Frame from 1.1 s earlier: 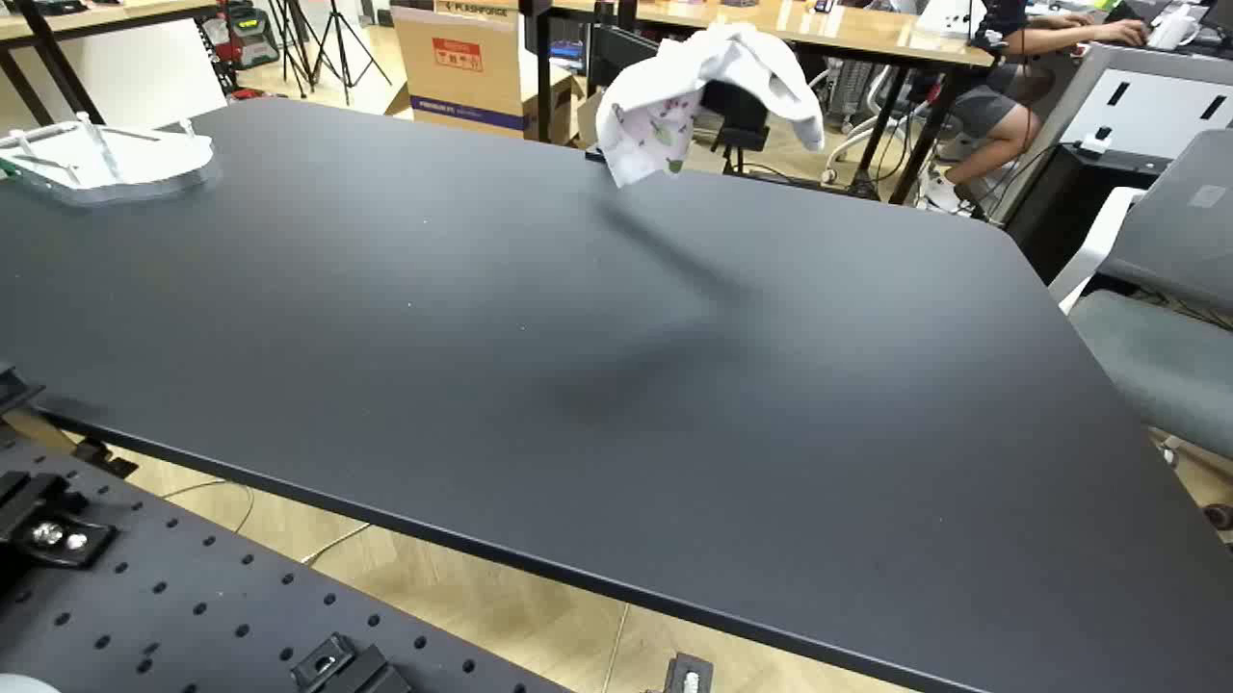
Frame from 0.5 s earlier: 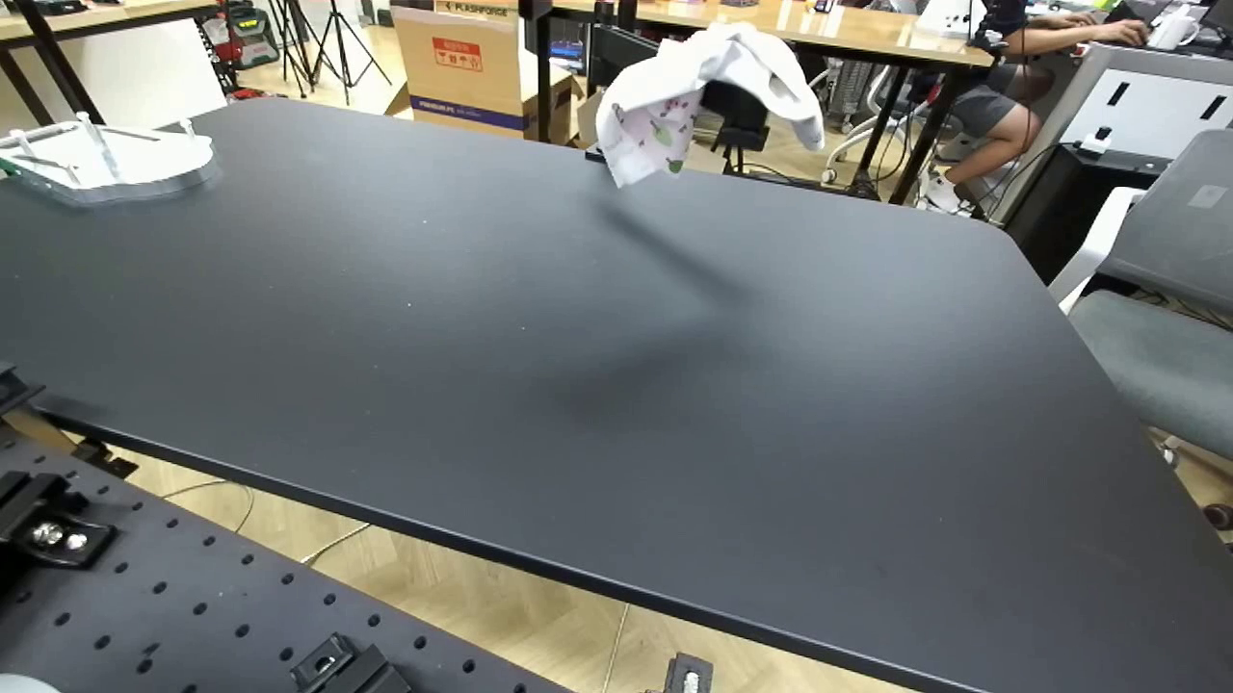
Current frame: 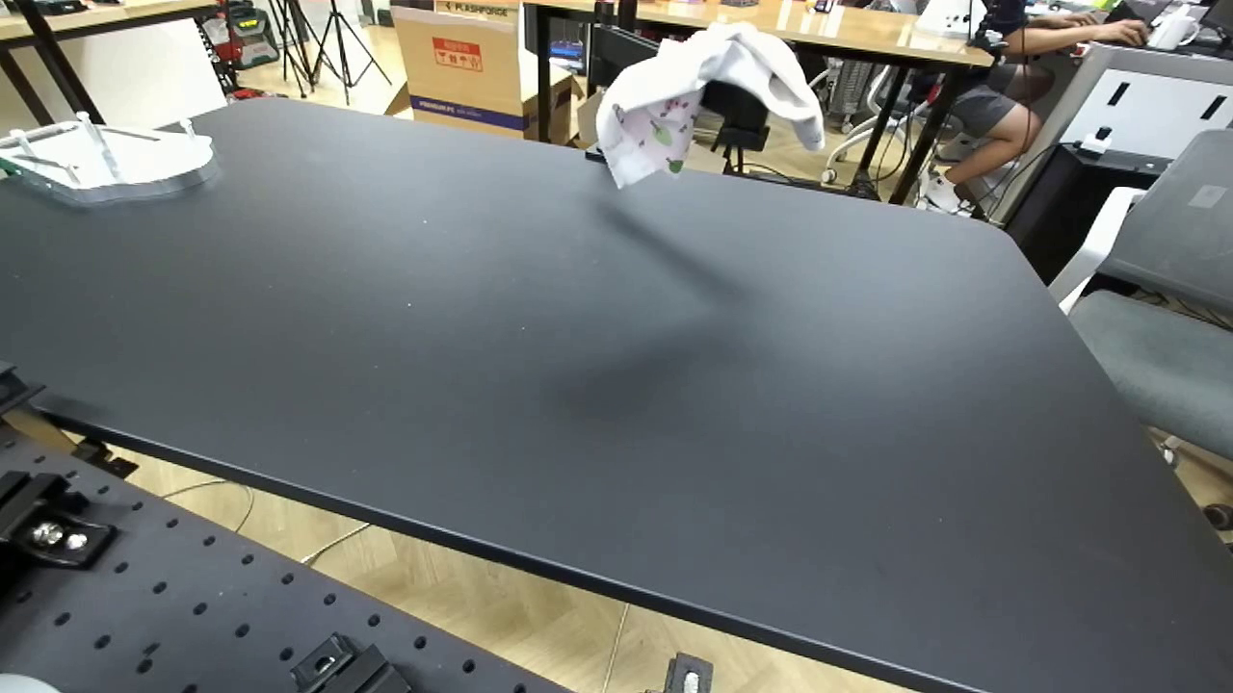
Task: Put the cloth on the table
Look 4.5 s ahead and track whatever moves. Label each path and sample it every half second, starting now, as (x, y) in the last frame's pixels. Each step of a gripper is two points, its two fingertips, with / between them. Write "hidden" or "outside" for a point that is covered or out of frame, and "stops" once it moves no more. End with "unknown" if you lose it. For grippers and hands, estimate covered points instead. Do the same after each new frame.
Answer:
white patterned cloth: (697, 96) (697, 96) (697, 96) (697, 97) (691, 101) (669, 97) (574, 69) (485, 80) (511, 148) (501, 231)
black robot gripper: outside outside outside (715, 29)/(776, 44) (738, 52)/(753, 56) (695, 39)/(710, 40) outside (498, 15)/(511, 17) (509, 100)/(522, 100) (489, 201)/(504, 199)

